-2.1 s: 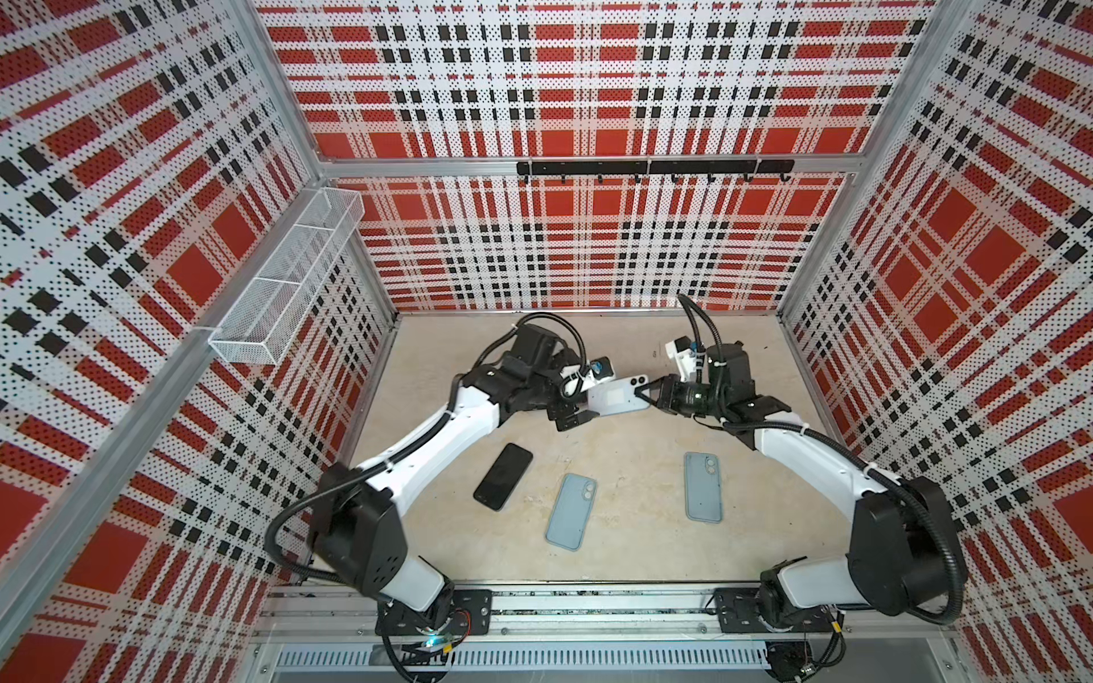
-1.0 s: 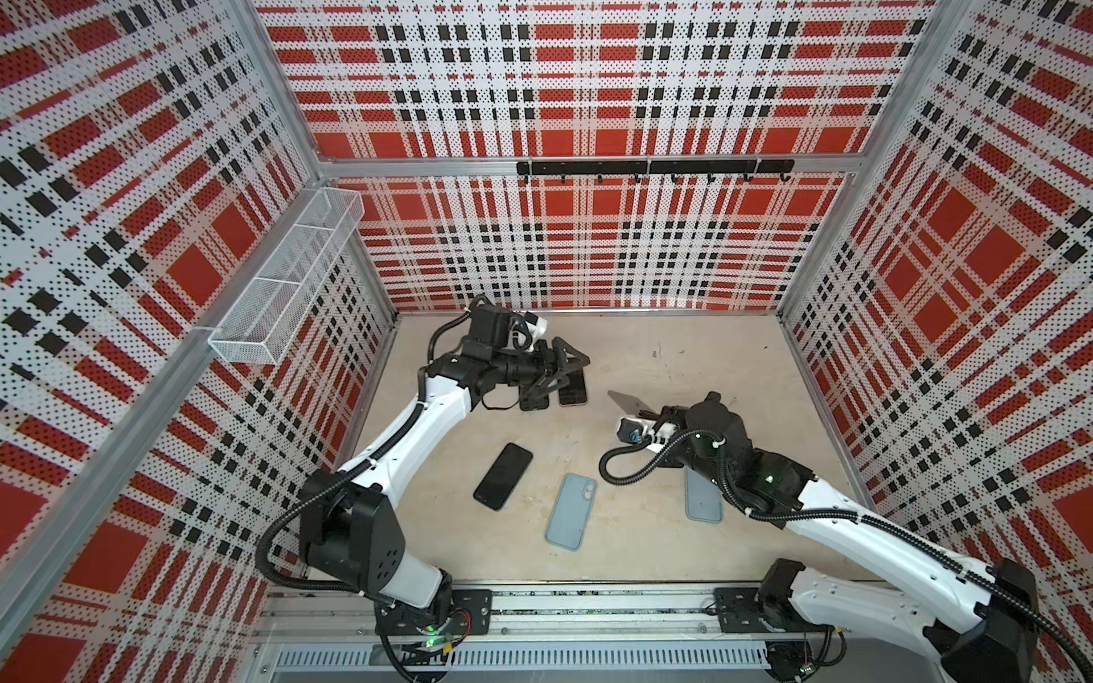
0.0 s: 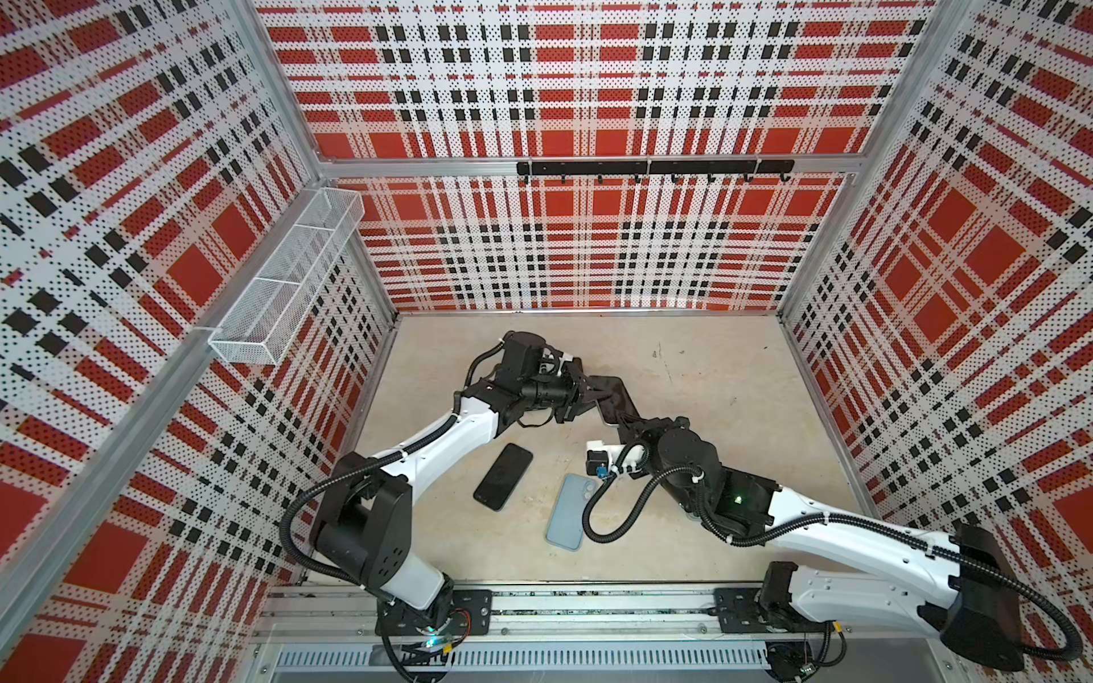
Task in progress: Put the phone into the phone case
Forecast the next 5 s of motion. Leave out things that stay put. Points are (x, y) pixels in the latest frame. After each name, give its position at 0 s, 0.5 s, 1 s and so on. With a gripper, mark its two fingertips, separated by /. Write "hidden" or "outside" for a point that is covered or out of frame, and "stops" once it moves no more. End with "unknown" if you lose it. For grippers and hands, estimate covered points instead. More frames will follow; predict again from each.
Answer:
black-screen phone with white back: (610, 400) (597, 370) (592, 347) (599, 335) (594, 336) (594, 336) (606, 341) (656, 355) (663, 393) (666, 399) (671, 400)
robot's left gripper: (609, 398)/(610, 394) (597, 368)/(598, 365) (580, 338)/(580, 336) (589, 328)/(589, 326) (586, 331)/(587, 329) (588, 331)/(588, 329) (583, 342)/(587, 334) (522, 402)/(547, 390) (533, 514)/(565, 511) (544, 514)/(568, 517) (558, 505)/(558, 505)
robot's right gripper: (619, 418)/(619, 415) (630, 431)/(638, 412) (671, 378)/(691, 372) (648, 353)/(651, 362) (627, 336)/(625, 344) (616, 333)/(615, 335) (622, 335)/(622, 336) (673, 347)/(673, 348) (677, 382)/(678, 383) (680, 389)/(681, 389) (682, 390)/(683, 391)

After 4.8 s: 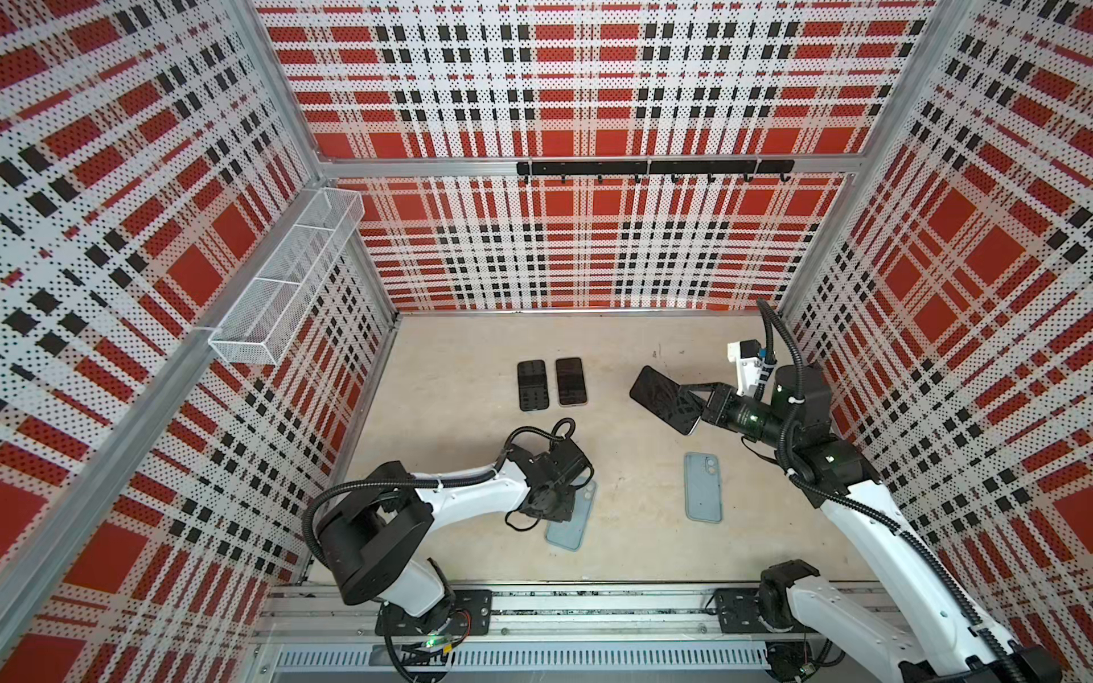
black-screen phone with white back: (668, 400) (676, 400) (684, 423) (689, 443) (684, 439) (679, 432) (679, 430) (664, 440) (639, 456) (599, 466) (587, 463)
light blue phone case: (570, 511) (598, 478) (596, 471) (593, 466) (589, 464) (589, 463) (590, 464) (588, 466) stops
robot's left gripper: (551, 508)/(560, 510) (582, 467)/(582, 467) (596, 428)/(596, 428) (590, 453)/(590, 453) (554, 400)/(571, 418) (544, 472)/(567, 472) (551, 480)/(562, 478) (552, 474)/(552, 474) (542, 468)/(556, 468) (528, 451)/(553, 439) (538, 462)/(560, 448)
robot's right gripper: (681, 389)/(682, 389) (690, 389)/(692, 390) (713, 408)/(714, 408) (702, 430)/(703, 430) (698, 425)/(699, 426) (692, 417)/(693, 418) (692, 418)/(693, 419) (688, 419)/(689, 420) (650, 442)/(651, 443) (610, 452)/(611, 452) (596, 450)/(597, 451)

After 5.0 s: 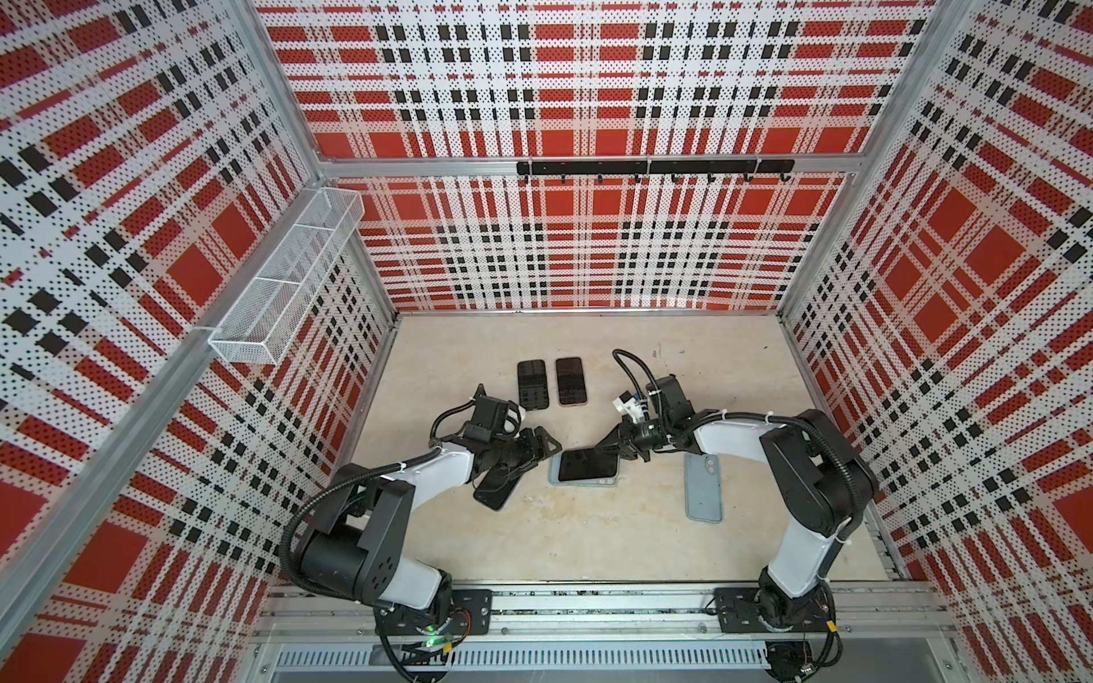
light blue phone case: (582, 470) (583, 472) (584, 474) (589, 472) (594, 471) (600, 471) stops
robot's left gripper: (538, 462)/(560, 448) (552, 466)/(574, 453) (553, 465)/(574, 451) (555, 466)/(576, 453) (556, 469)/(577, 455) (563, 474)/(583, 462) (570, 475)/(589, 464) stops
robot's right gripper: (596, 450)/(597, 451) (593, 454)/(594, 455) (593, 456)/(594, 457) (594, 456)/(604, 459) (616, 451)/(634, 452) (632, 463)/(646, 466) (622, 468)/(632, 470) (616, 469)/(626, 471) (631, 459)/(645, 463) (627, 472)/(639, 478) (636, 465)/(650, 471)

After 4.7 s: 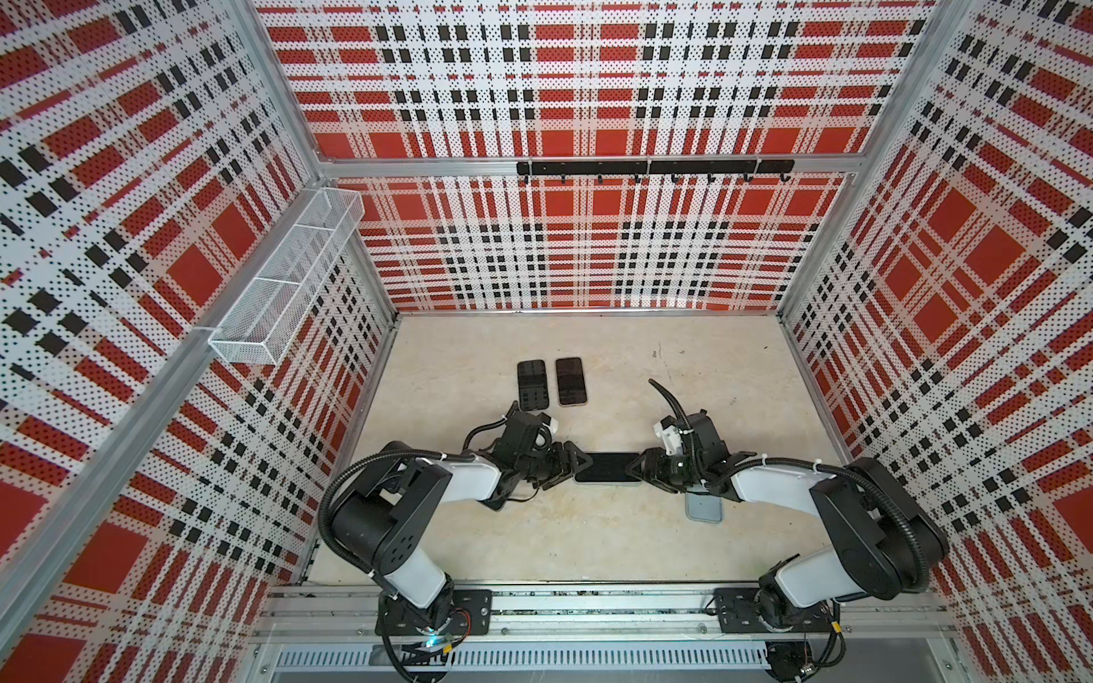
black-screen phone with white back: (608, 466) (607, 465) (606, 465) (606, 463) (605, 462) (605, 460) (607, 459) (610, 458) (618, 419) (613, 407) (612, 405)
light blue phone case: (608, 468) (607, 467) (606, 466) (606, 465) (605, 464) (605, 462) (607, 461) (610, 459) (618, 421) (613, 409) (612, 407)
robot's left gripper: (573, 474)/(591, 463) (574, 473)/(591, 463) (573, 472)/(590, 461) (573, 472)/(590, 462) (572, 472)/(589, 461) (572, 472)/(589, 462) (573, 473)/(589, 462) (573, 473)/(589, 462) (556, 427)/(574, 415) (584, 404)/(591, 398) (601, 406)/(602, 403)
robot's right gripper: (628, 470)/(642, 476) (638, 470)/(647, 474) (639, 465)/(639, 465) (634, 457)/(645, 462) (623, 454)/(633, 460) (618, 458)/(622, 463) (622, 455)/(625, 458) (629, 457)/(631, 458) (639, 423)/(640, 423) (637, 409)/(639, 409) (639, 407)/(639, 408)

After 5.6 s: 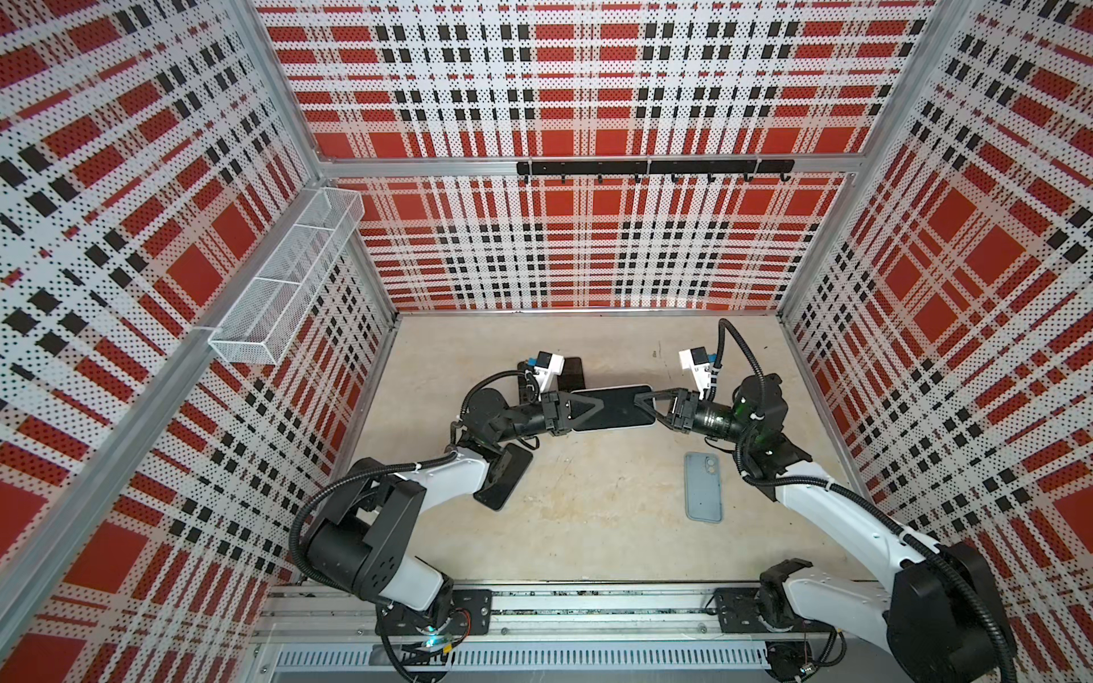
black-screen phone with white back: (613, 406) (616, 409) (617, 409) (622, 386) (633, 357) (640, 352) (642, 348) (645, 345) (658, 322) (636, 350) (615, 376)
light blue phone case: (613, 408) (616, 411) (617, 410) (622, 386) (633, 357) (640, 352) (642, 348) (645, 345) (658, 322) (636, 350) (615, 376)
robot's left gripper: (602, 405)/(602, 404) (603, 405)/(603, 405) (606, 407)/(606, 406) (604, 359)/(604, 358) (622, 350)/(622, 349) (628, 353)/(629, 352) (627, 350)/(628, 349) (606, 348)/(614, 342) (588, 354)/(603, 350) (544, 369)/(569, 370) (545, 383)/(571, 386)
robot's right gripper: (636, 399)/(637, 401) (635, 390)/(635, 391) (644, 393)/(650, 394) (678, 380)/(683, 383) (650, 368)/(651, 370) (639, 357)/(638, 358) (641, 354)/(640, 354) (639, 349)/(639, 350) (659, 332)/(660, 333) (636, 342)/(638, 343) (617, 378)/(619, 378)

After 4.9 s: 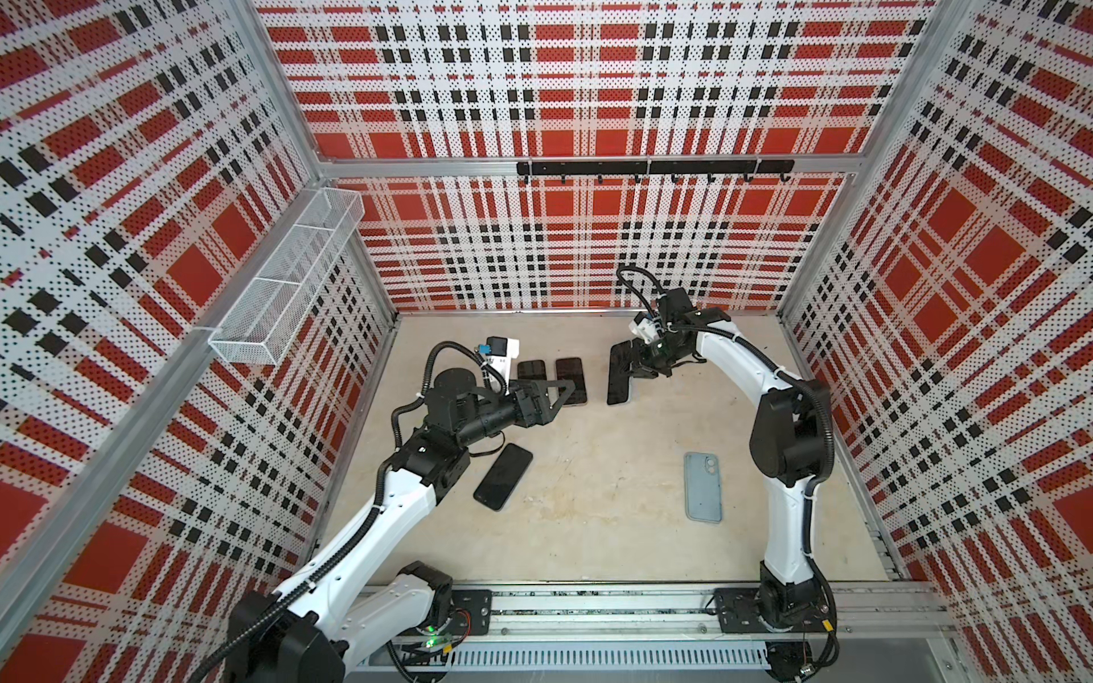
black-screen phone with white back: (618, 372) (605, 391) (610, 389) stops
light blue phone case: (618, 372) (605, 391) (610, 389) stops
robot's left gripper: (545, 382)/(571, 385) (547, 386)/(573, 388) (551, 388)/(576, 391) (551, 389)/(577, 391) (550, 396)/(576, 398) (550, 396)/(575, 398) (547, 396)/(573, 398) (530, 399)/(559, 400) (483, 422)/(524, 415) (486, 482)/(530, 487) (476, 478)/(517, 485)
robot's right gripper: (620, 374)/(622, 375) (606, 392)/(608, 393) (612, 386)/(616, 387) (612, 387)/(614, 388) (610, 382)/(612, 383) (609, 372)/(612, 374) (610, 369)/(622, 374) (618, 350)/(633, 355) (642, 365)/(659, 362) (650, 408)/(669, 403) (659, 404)/(677, 400)

